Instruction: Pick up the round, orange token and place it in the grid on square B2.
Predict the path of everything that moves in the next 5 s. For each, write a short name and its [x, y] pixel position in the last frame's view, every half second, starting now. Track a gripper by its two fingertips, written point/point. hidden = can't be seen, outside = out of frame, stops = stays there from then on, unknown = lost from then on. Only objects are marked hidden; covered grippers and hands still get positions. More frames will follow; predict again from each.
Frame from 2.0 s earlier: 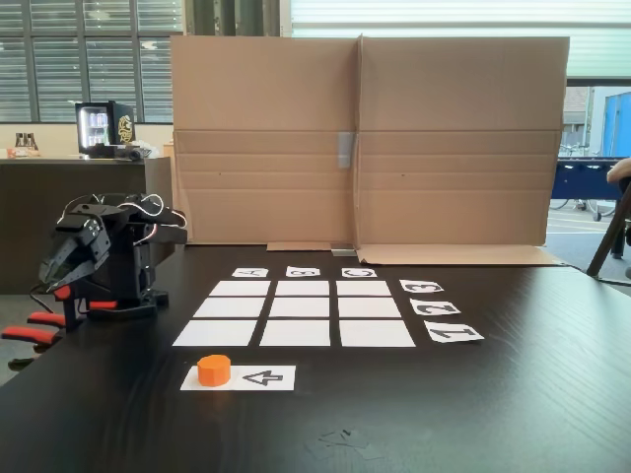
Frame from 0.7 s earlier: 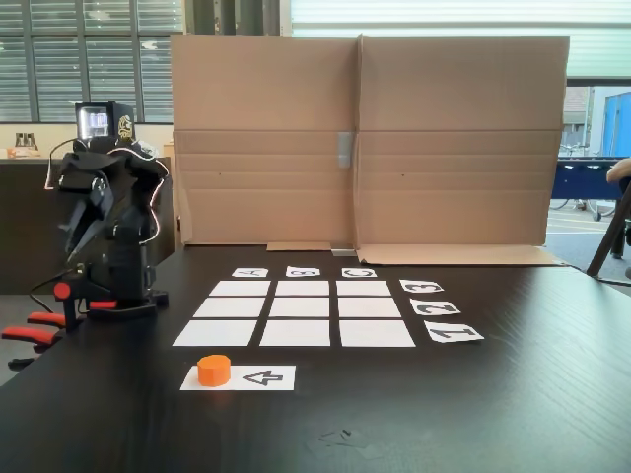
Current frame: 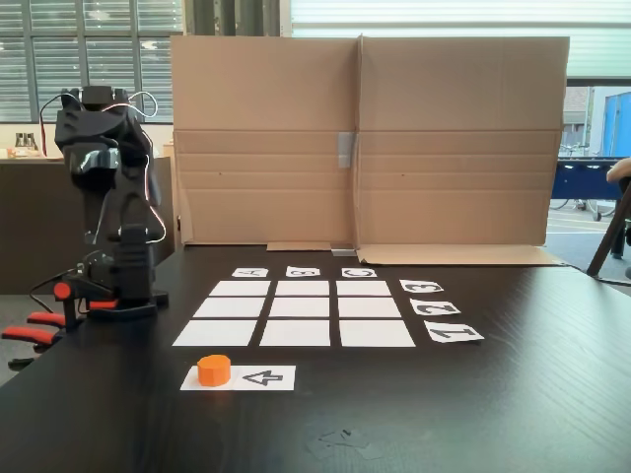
round orange token: [214, 371] [214, 371] [214, 371] [214, 371] [214, 371] [214, 371] [214, 371] [211, 369] [224, 317] [265, 246] [296, 219]
black robot gripper: [92, 248]/[90, 242] [139, 284]/[143, 283] [186, 313]/[190, 303] [202, 328]/[214, 312] [206, 344]/[226, 334] [206, 355]/[238, 345] [208, 362]/[240, 360] [208, 362]/[226, 373] [217, 312]/[236, 319] [256, 250]/[279, 244] [286, 226]/[310, 215]

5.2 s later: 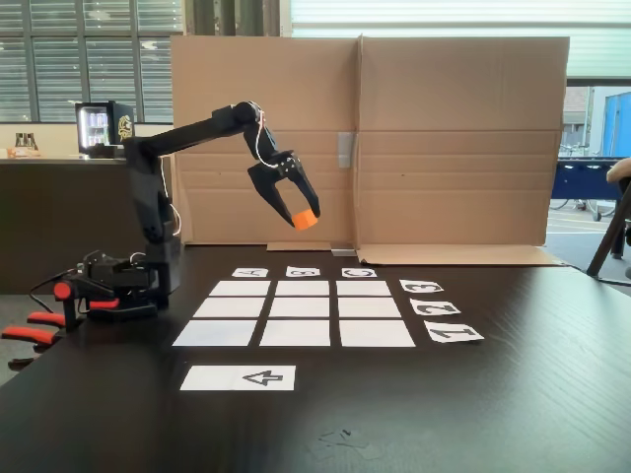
round orange token: [305, 220] [303, 257] [296, 289] [295, 295] [294, 300] stops
black robot gripper: [294, 227]/[317, 217] [291, 256]/[315, 255] [284, 291]/[309, 291] [283, 298]/[325, 289] [281, 305]/[341, 287] [271, 297]/[331, 252] [237, 269]/[263, 184] [153, 269]/[157, 200] [47, 293]/[43, 283] stops

